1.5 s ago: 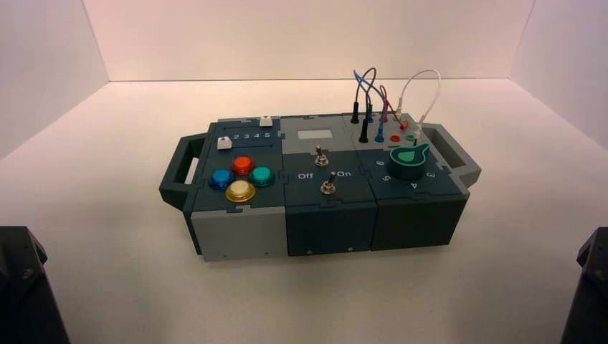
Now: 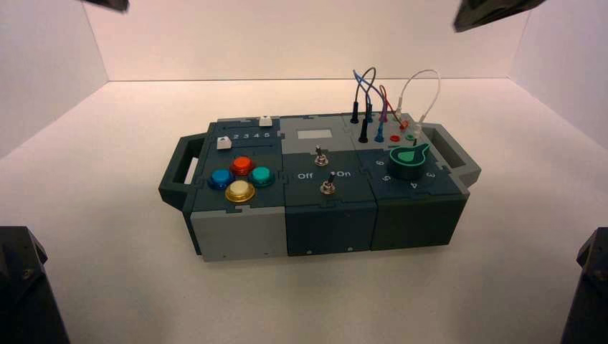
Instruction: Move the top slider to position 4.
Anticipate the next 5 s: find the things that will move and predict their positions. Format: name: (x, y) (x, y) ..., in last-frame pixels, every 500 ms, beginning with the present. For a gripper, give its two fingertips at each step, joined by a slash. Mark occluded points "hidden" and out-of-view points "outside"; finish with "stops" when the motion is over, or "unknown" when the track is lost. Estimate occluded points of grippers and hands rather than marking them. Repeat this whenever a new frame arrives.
robot's left gripper: outside (134, 34)/(134, 34) (145, 52)/(145, 52) (154, 55)/(154, 55) stops
robot's right gripper: (481, 22)/(481, 22) (416, 36)/(417, 36) (347, 63)/(347, 63) (306, 89)/(307, 89) (290, 105)/(290, 105) (283, 115)/(284, 115) (279, 119)/(279, 119) (277, 119)/(277, 119) (274, 121)/(274, 121) stops

